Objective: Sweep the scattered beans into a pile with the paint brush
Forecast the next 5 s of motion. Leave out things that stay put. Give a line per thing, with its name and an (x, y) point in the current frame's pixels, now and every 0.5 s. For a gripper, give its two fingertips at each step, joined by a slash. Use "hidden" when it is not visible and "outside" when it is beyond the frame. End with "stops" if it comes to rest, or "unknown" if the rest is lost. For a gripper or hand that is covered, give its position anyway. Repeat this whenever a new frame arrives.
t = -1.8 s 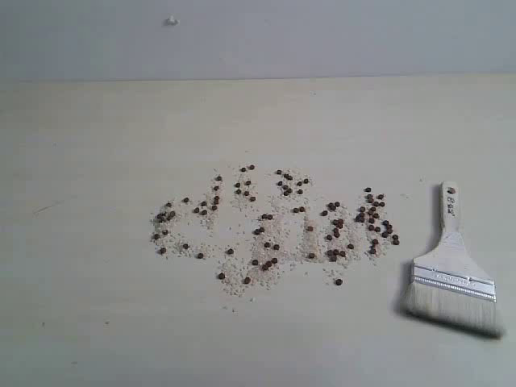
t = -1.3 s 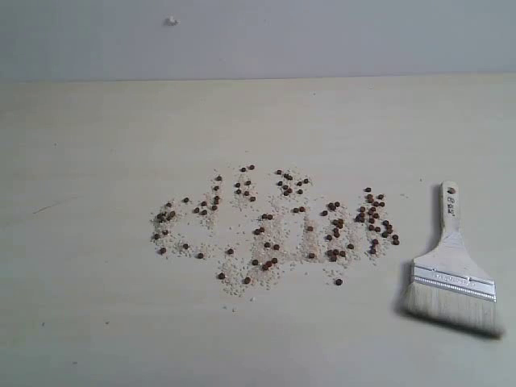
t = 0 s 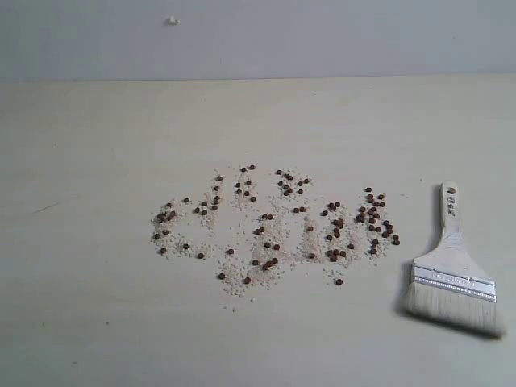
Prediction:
right gripper: outside outside outside (421, 220)/(464, 229) (429, 231)/(471, 239) (431, 218)/(477, 231) (424, 218)/(469, 232) (425, 225)/(468, 238) (428, 227)/(472, 238) (428, 226)/(472, 235) (426, 225)/(469, 233)

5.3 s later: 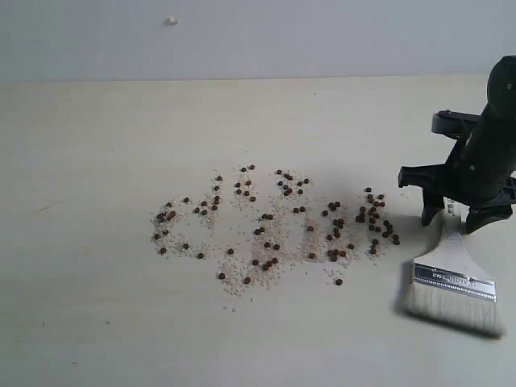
white paint brush: (451, 273) (456, 274) (459, 244) (460, 194) (462, 144) (426, 103) (388, 105) (383, 100) (314, 121) (286, 127) (270, 127)
right gripper: (425, 225)/(468, 232) (435, 230)/(465, 234) (446, 202)/(468, 204) (457, 152)/(476, 152) (469, 102)/(485, 99) (453, 35)/(463, 32) (424, 27)/(431, 22) (421, 25)/(428, 20) (340, 59)/(349, 55) (306, 71)/(316, 67) (287, 74)/(297, 70)

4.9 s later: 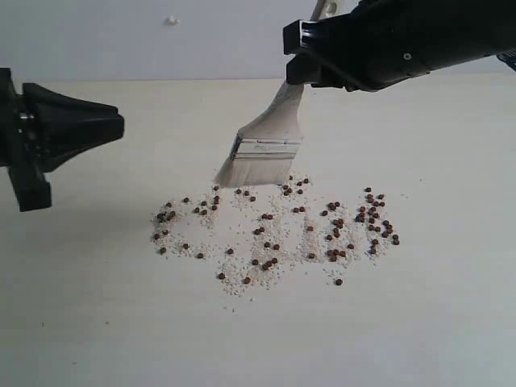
white paint brush: (272, 129) (264, 119) (264, 119) (266, 119) (268, 119) (270, 119) (269, 110) (240, 110) (226, 113) (217, 114) (209, 114)
left gripper: (123, 127)/(116, 115) (193, 155)/(168, 114) (243, 150)/(217, 108) (251, 145)/(230, 114) (260, 141)/(243, 120) (268, 136)/(256, 127) (266, 129)/(256, 123) (236, 131)/(230, 127) (221, 135)/(216, 129) (212, 136)/(207, 130) (204, 136)/(199, 131)
right gripper: (289, 76)/(299, 72) (279, 65)/(289, 62) (278, 65)/(289, 61) (277, 64)/(288, 61) (275, 64)/(287, 60) (273, 64)/(286, 60) (326, 46)/(328, 37) (357, 65)/(357, 55) (324, 76)/(323, 66) (280, 79)/(322, 43) (282, 56)/(322, 18)

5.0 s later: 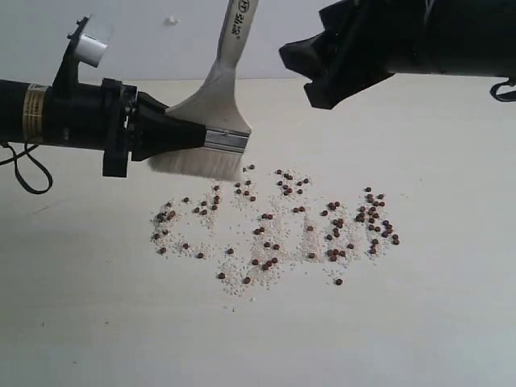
white paint brush: (209, 114) (206, 112) (206, 112) (206, 106) (222, 96) stops
left gripper: (204, 136)/(199, 131) (202, 135)/(197, 129) (202, 135)/(197, 129) (202, 127)/(198, 123) (218, 119)/(214, 114) stops
right gripper: (282, 56)/(322, 18) (322, 34)/(360, 5) (337, 45)/(356, 27) (336, 46)/(355, 27) (328, 38)/(345, 25) (264, 33)/(278, 8) (250, 44)/(264, 19) (234, 25)/(246, 6) (223, 31)/(237, 12) (213, 27)/(228, 9) (214, 21)/(224, 9)

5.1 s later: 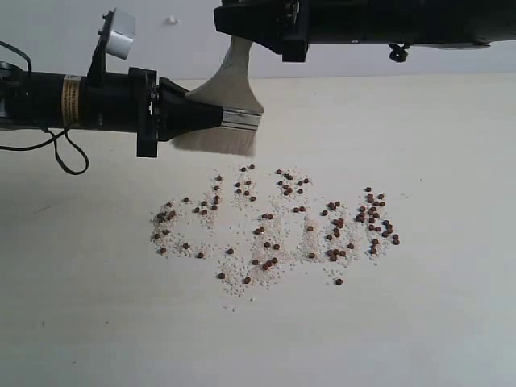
white paint brush: (224, 94) (224, 88) (224, 86) (225, 84) (235, 85) (259, 60) (330, 56) (376, 91) (396, 126) (440, 118) (484, 109)
left gripper: (222, 116)/(217, 112) (222, 110)/(217, 106) (222, 108)/(217, 104) (221, 106)/(216, 100) (220, 105)/(212, 88) (198, 101)/(189, 86) (168, 106)/(164, 100) (138, 134)/(136, 130) (112, 174)/(109, 168) (104, 218)/(100, 211) (96, 262)/(91, 254)
right gripper: (215, 20)/(223, 10) (215, 34)/(224, 20) (213, 24)/(221, 12) (211, 19)/(216, 11) (214, 21)/(218, 14) (243, 9)/(248, 6) (320, 5)/(325, 1) (365, 24)/(370, 16) (382, 45)/(388, 36) (430, 42)/(437, 33) (478, 39)/(485, 30)

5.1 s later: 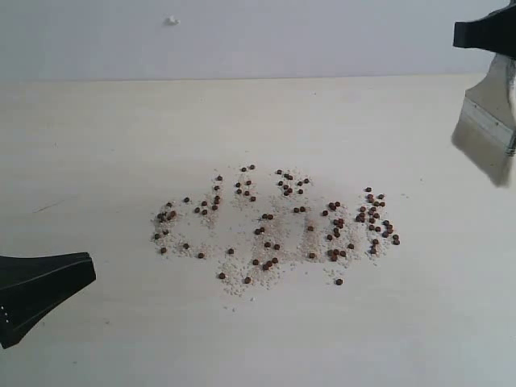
white paint brush: (493, 107) (471, 73) (449, 74) (427, 100) (425, 107) (426, 111) (440, 129) (465, 152) (446, 183) (412, 180) (380, 169)
left gripper: (94, 271)/(89, 262) (94, 271)/(89, 263) (93, 267)/(88, 258) (90, 259)/(85, 249) outside outside outside outside outside outside outside
right gripper: (488, 39)/(495, 30) (496, 11)/(508, 9) (480, 16)/(492, 10) (447, 42)/(458, 27) (443, 50)/(451, 35) (443, 55)/(453, 40) (459, 74)/(470, 60) (481, 97)/(492, 84) (450, 136)/(459, 124) (417, 131)/(426, 120) (390, 122)/(400, 111)

